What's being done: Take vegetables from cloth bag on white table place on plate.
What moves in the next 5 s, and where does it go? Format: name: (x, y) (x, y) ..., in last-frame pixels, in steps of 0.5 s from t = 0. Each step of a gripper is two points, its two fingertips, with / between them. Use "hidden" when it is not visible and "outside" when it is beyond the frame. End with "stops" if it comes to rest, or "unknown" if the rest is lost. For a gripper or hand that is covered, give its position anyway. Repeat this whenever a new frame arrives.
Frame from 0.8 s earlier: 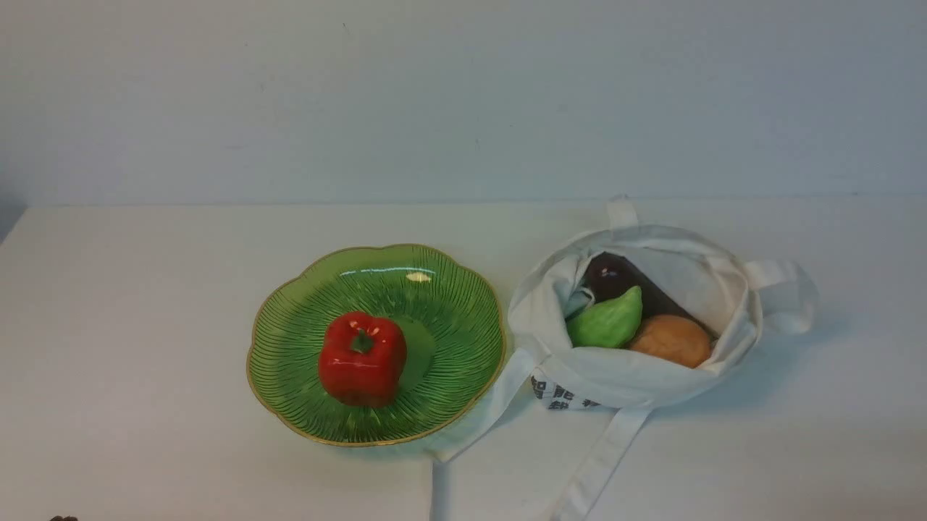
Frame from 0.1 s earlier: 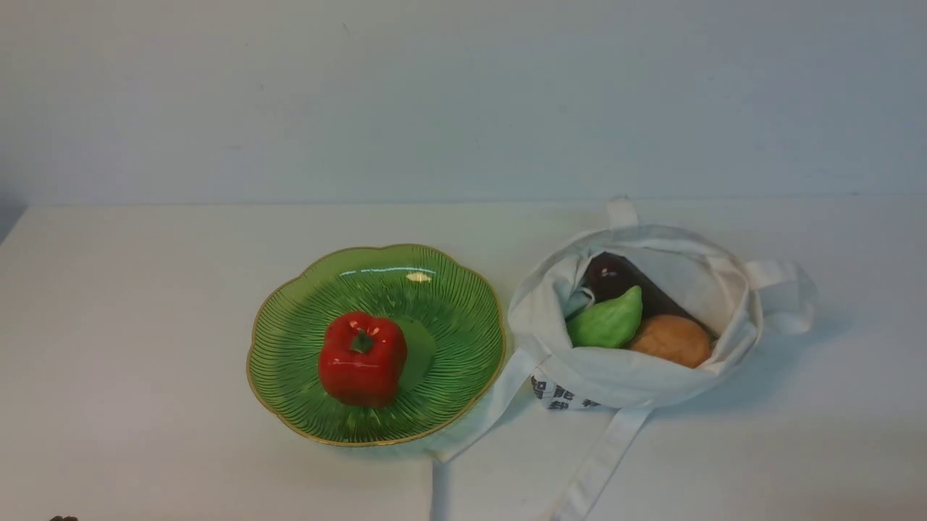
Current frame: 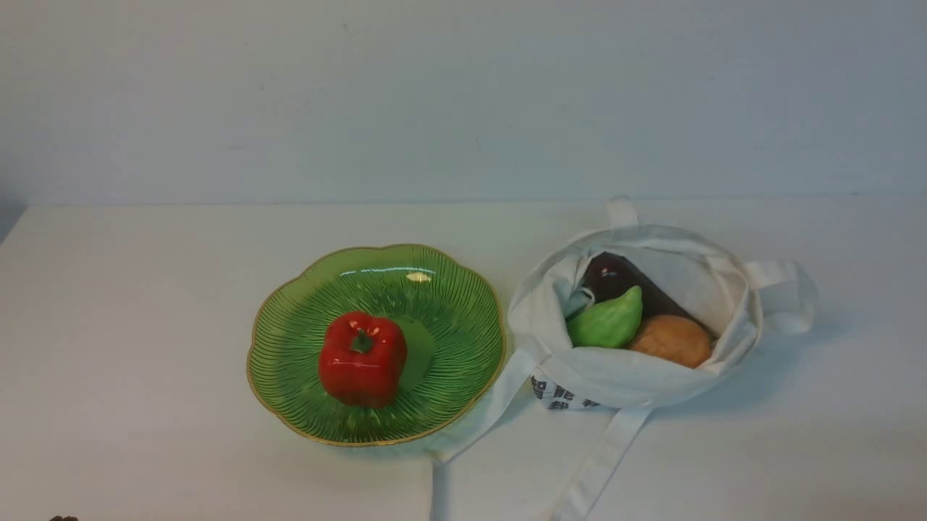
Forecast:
green cucumber: (605, 321) (605, 321) (605, 321) (605, 321) (605, 321) (605, 322) (623, 308) (669, 237) (576, 258) (458, 337) (444, 328)
robot's right gripper: outside outside outside (890, 253)/(890, 253) (642, 287)/(646, 286) (611, 306)/(656, 297) (626, 301)/(652, 295) (734, 227)/(768, 216) (578, 152)/(608, 141) (463, 302)/(485, 283) (447, 274)/(479, 246)

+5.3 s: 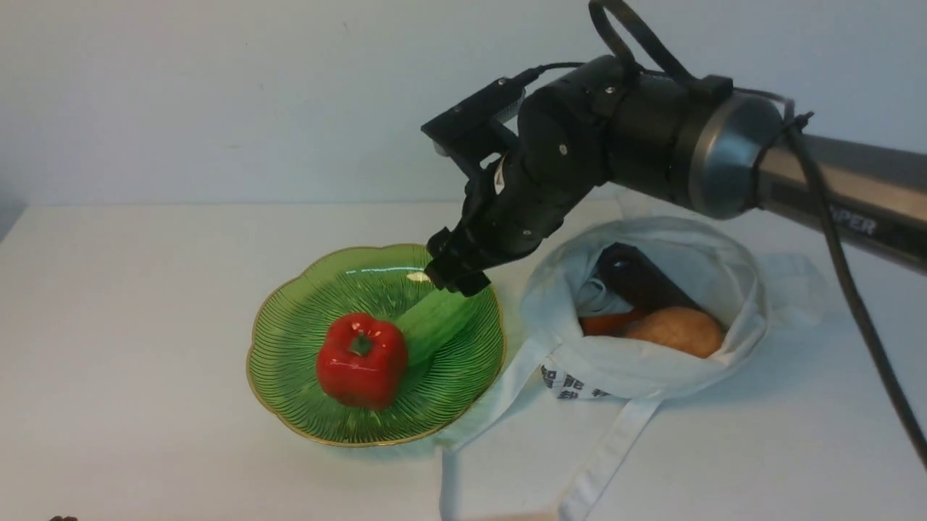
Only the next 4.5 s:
robot's right gripper: (450, 277)/(497, 242) (617, 81)/(623, 76) outside outside outside outside outside outside stops

